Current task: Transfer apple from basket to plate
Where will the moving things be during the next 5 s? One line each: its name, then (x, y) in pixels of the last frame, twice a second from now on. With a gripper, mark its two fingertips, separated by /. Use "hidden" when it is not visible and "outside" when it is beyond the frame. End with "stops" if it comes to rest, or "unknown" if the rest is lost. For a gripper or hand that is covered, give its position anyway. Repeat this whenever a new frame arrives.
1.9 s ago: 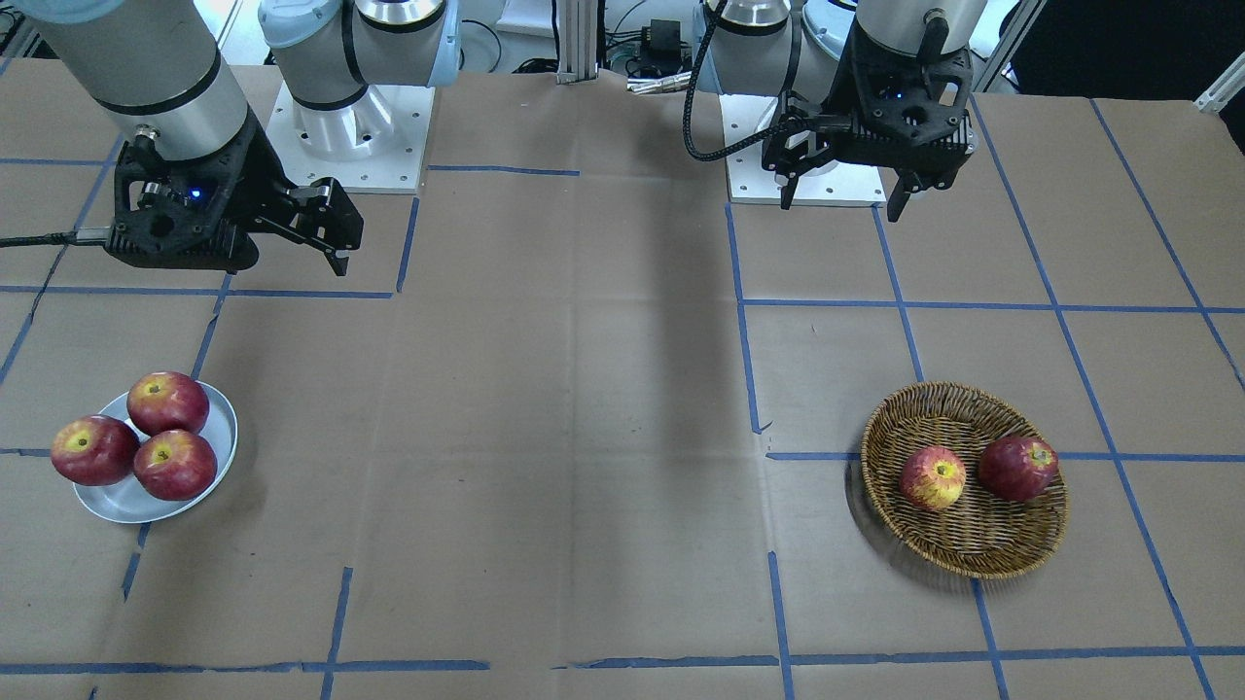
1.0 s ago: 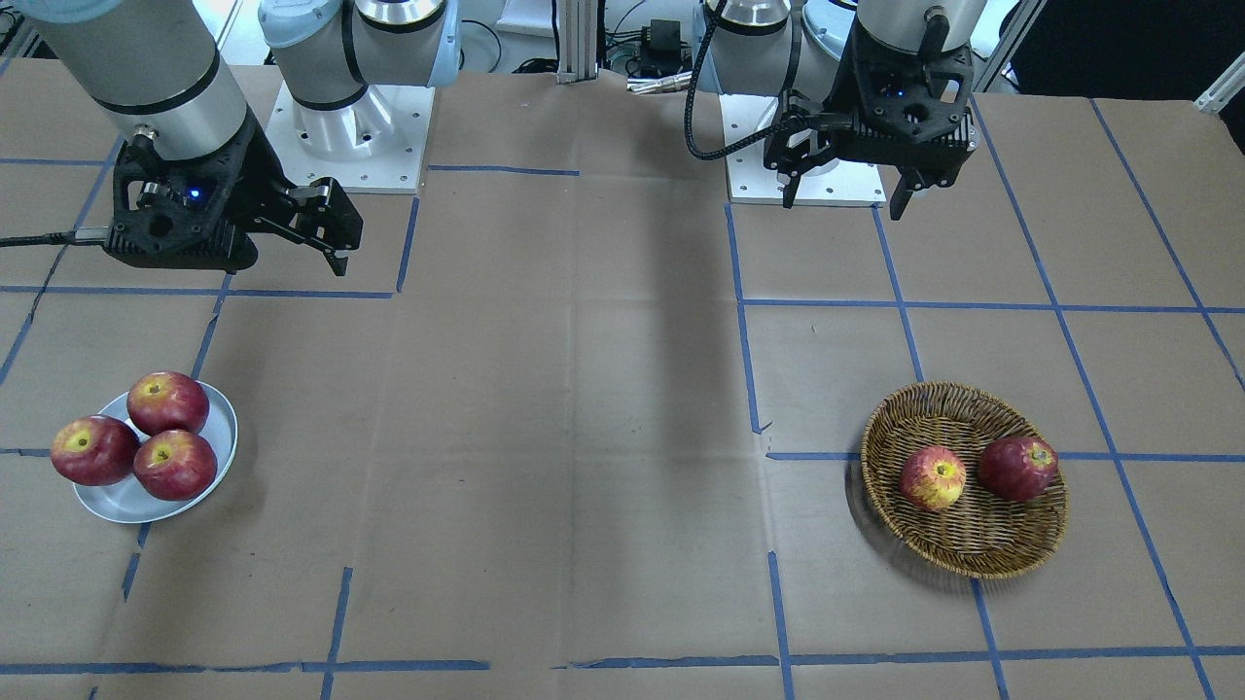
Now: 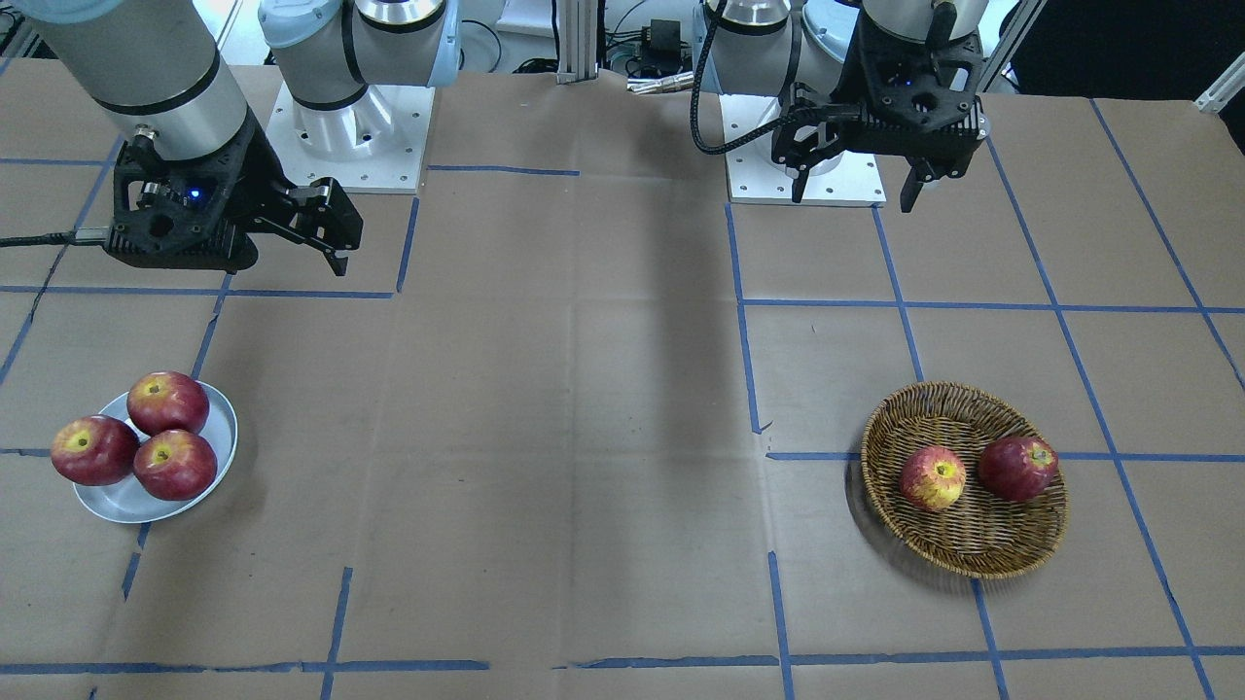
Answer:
red-yellow apple: (934, 476) (934, 476) (934, 476) (934, 476) (934, 477) (934, 480) (938, 482) (923, 479) (812, 451) (676, 451) (593, 453)
robot's left gripper: (899, 209)/(801, 200) (946, 259)/(850, 247) (979, 369)/(893, 348) (994, 456)/(915, 429) (975, 488)/(902, 463) (969, 491)/(900, 467) (962, 492)/(905, 473) (953, 488)/(908, 475) (833, 453)/(783, 446) (684, 444)/(635, 443) (606, 456)/(559, 454)

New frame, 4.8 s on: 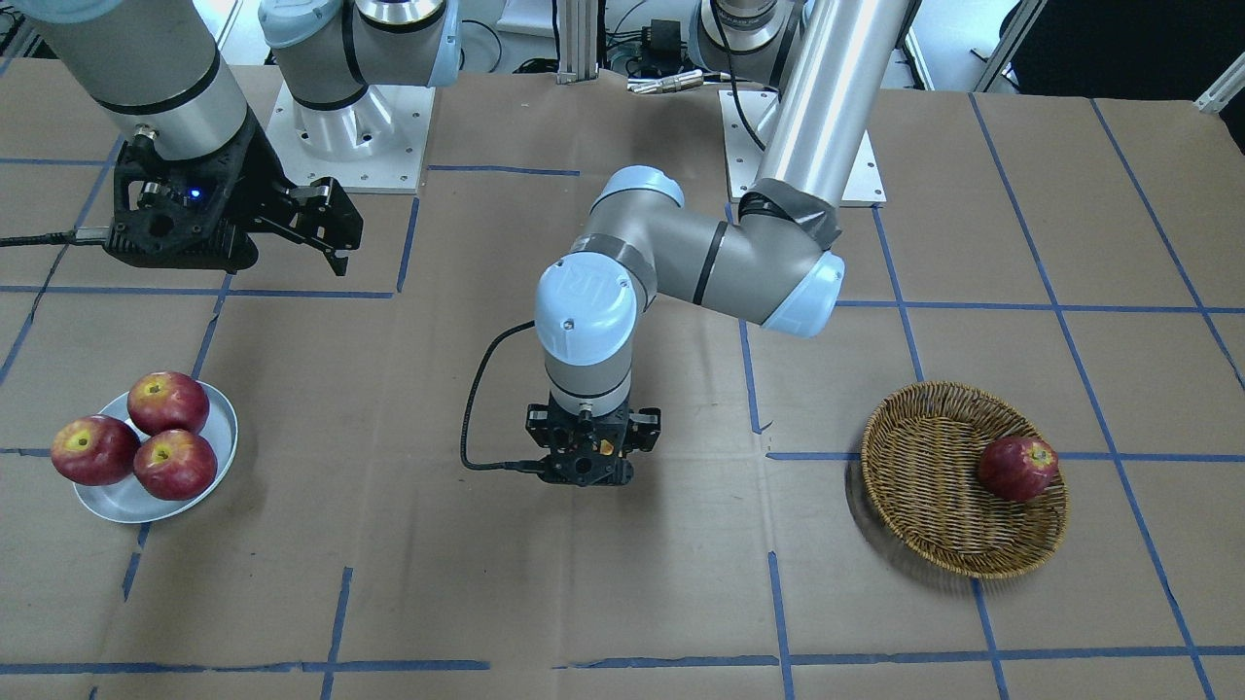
red-yellow apple: (599, 451) (585, 456) (571, 460) (568, 461) (568, 461) (568, 461) (568, 461) (568, 461) (568, 461) (545, 463) (501, 468)
robot's left gripper: (625, 453)/(577, 451) (600, 459)/(554, 456) (594, 465)/(547, 461) (597, 465)/(546, 460) (614, 456)/(540, 449) (760, 362)/(671, 350) (915, 279)/(820, 263) (944, 252)/(847, 237) (899, 255)/(805, 236) (877, 255)/(784, 233) (865, 256)/(773, 232)
robot's right gripper: (340, 268)/(242, 266) (340, 268)/(242, 266) (340, 269)/(242, 267) (337, 276)/(237, 274) (338, 276)/(238, 274) (345, 285)/(246, 282) (463, 350)/(371, 346) (586, 431)/(505, 427) (614, 470)/(541, 466) (605, 462)/(537, 458) (589, 471)/(544, 468)

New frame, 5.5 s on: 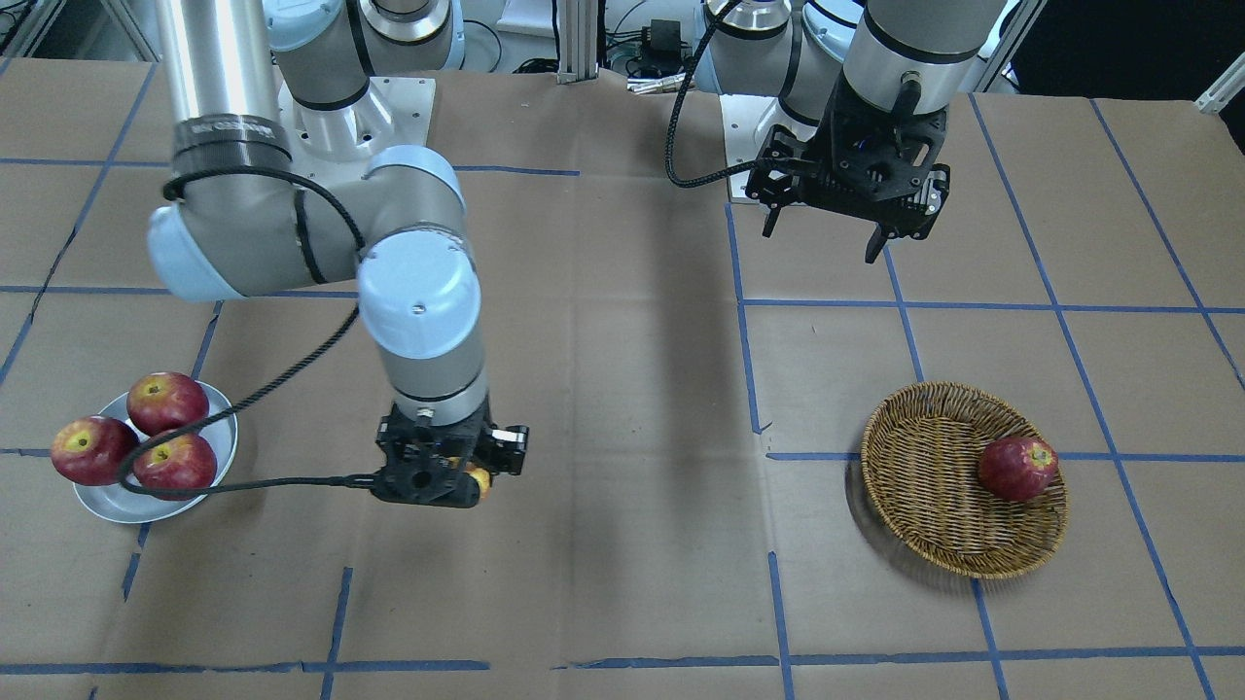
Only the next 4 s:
red-yellow apple: (459, 473) (224, 428) (128, 395) (101, 399) (102, 408) (109, 416) stops
robot's right gripper: (490, 477)/(441, 474) (274, 437)/(221, 437) (157, 393)/(105, 398) (140, 400)/(88, 406) (142, 419)/(91, 425) (150, 421)/(98, 428) (148, 417)/(62, 427) (136, 414)/(35, 427) (268, 332)/(165, 338)

